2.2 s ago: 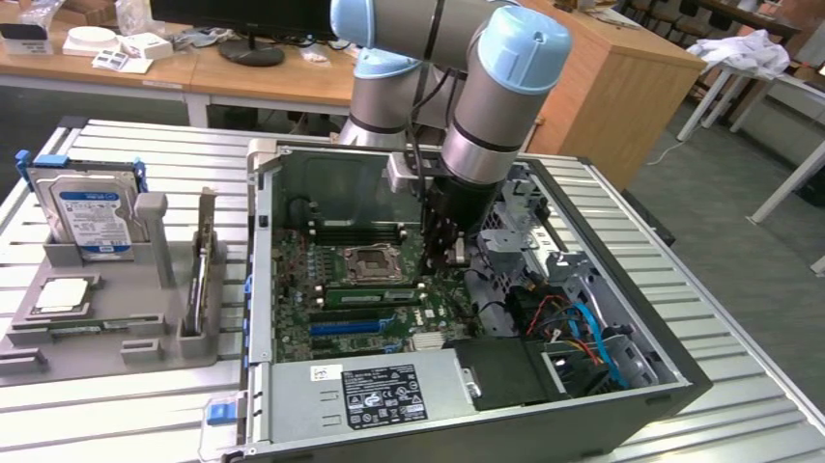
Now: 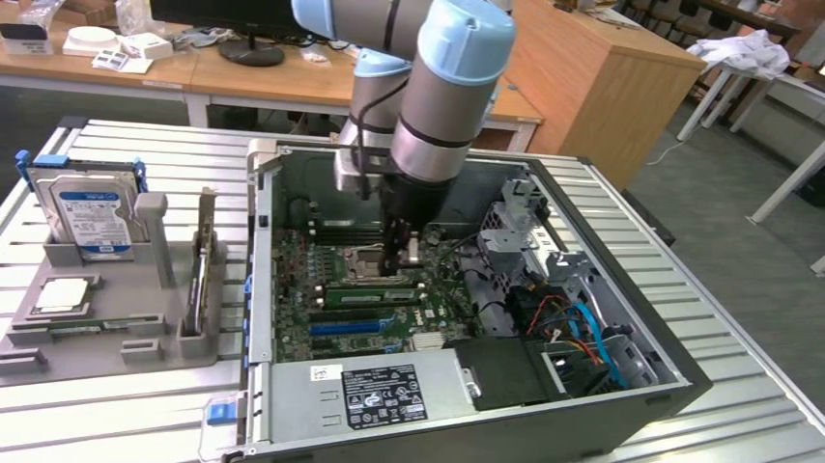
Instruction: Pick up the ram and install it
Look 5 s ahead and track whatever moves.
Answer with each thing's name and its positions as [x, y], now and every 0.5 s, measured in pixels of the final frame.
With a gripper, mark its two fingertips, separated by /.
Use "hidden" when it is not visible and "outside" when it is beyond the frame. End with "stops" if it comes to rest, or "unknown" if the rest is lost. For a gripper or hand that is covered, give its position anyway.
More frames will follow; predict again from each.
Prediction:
gripper: [386, 273]/[386, 273] [375, 273]/[375, 273] [367, 273]/[367, 274] [362, 273]/[362, 274] [360, 273]/[360, 274] [360, 275]/[360, 275] [360, 277]/[360, 277] stops

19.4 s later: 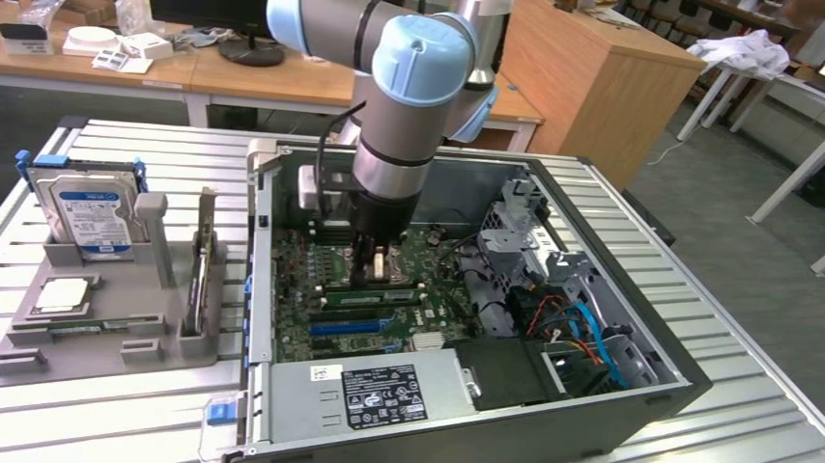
gripper: [358, 285]/[358, 285] [358, 283]/[358, 283] [359, 281]/[359, 282] [359, 279]/[359, 280] [360, 277]/[360, 277] [360, 275]/[360, 275] [361, 273]/[361, 273] [361, 270]/[361, 270] [362, 266]/[362, 267] [363, 262]/[363, 262] [364, 258]/[364, 258]

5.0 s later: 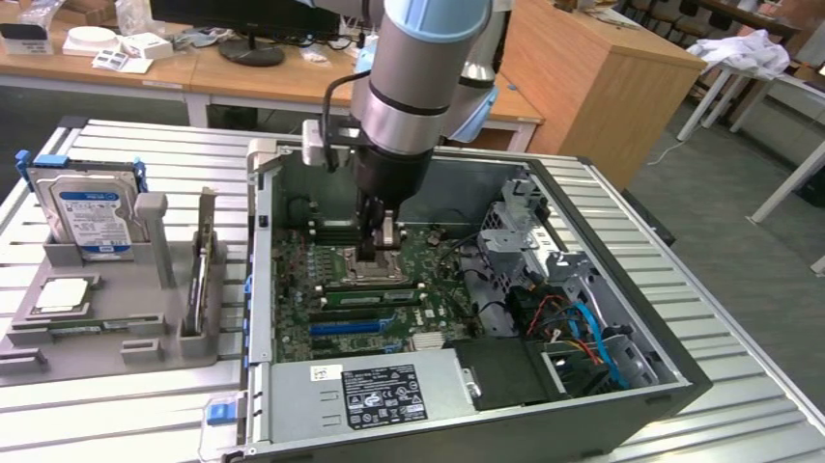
gripper: [364, 258]/[364, 258] [365, 252]/[366, 253] [366, 248]/[367, 248] [367, 244]/[367, 245] [368, 242]/[368, 242] [368, 239]/[368, 240] [369, 237]/[369, 238] [369, 235]/[369, 236] [369, 233]/[370, 233] [370, 232]/[370, 232] [372, 222]/[372, 223]

